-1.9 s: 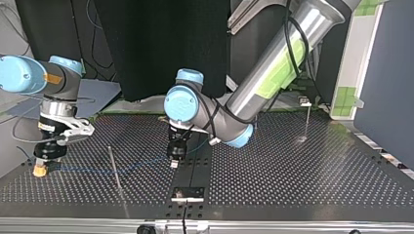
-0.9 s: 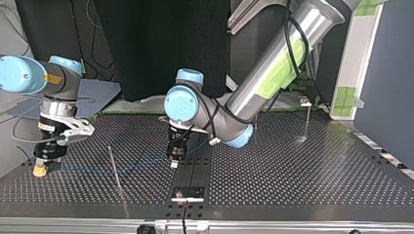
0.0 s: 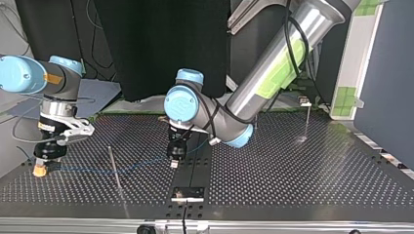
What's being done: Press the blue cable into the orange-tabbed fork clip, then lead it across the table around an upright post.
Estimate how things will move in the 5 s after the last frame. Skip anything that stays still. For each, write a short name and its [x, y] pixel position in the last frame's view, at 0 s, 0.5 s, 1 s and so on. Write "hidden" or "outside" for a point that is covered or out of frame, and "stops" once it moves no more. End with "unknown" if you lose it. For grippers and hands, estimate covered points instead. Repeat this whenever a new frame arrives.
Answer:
blue cable: [113, 171] [113, 171] [113, 171] [111, 171] [109, 162] stops

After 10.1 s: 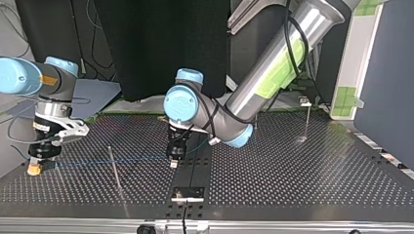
blue cable: [109, 161] [109, 161] [108, 161] [108, 159] [120, 172] [123, 178] [115, 175] [102, 198] [107, 188] [116, 177] [123, 169]
robot's left gripper: [175, 166] [175, 166] [173, 165] [174, 157] [174, 157] [174, 157] [171, 163] [166, 191] [169, 180] [172, 170] [172, 166]
robot's right gripper: [40, 167] [41, 167] [40, 167] [40, 167] [67, 161] [73, 160] [53, 167] [28, 176] [38, 171] [60, 162] [94, 140]

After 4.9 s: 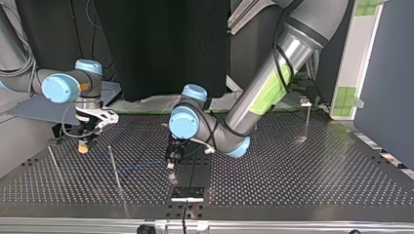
blue cable: [124, 169] [118, 169] [120, 172] [119, 173] [117, 172] stops
robot's left gripper: [172, 167] [174, 165] [172, 161] [172, 160] [172, 160] [172, 159] [179, 152] [179, 143] [175, 128] [160, 140] [144, 142]
robot's right gripper: [87, 146] [105, 125] [113, 112] [116, 105] [118, 96] [122, 85] stops

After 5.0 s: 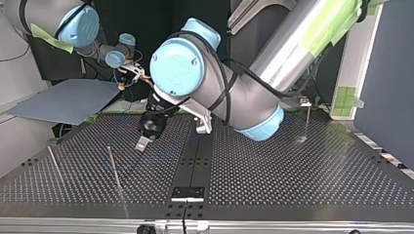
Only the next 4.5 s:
robot's left gripper: [144, 142] [133, 142] [137, 143] [153, 142] [162, 147] [159, 153] [155, 152] [152, 148] [151, 147] [157, 142]

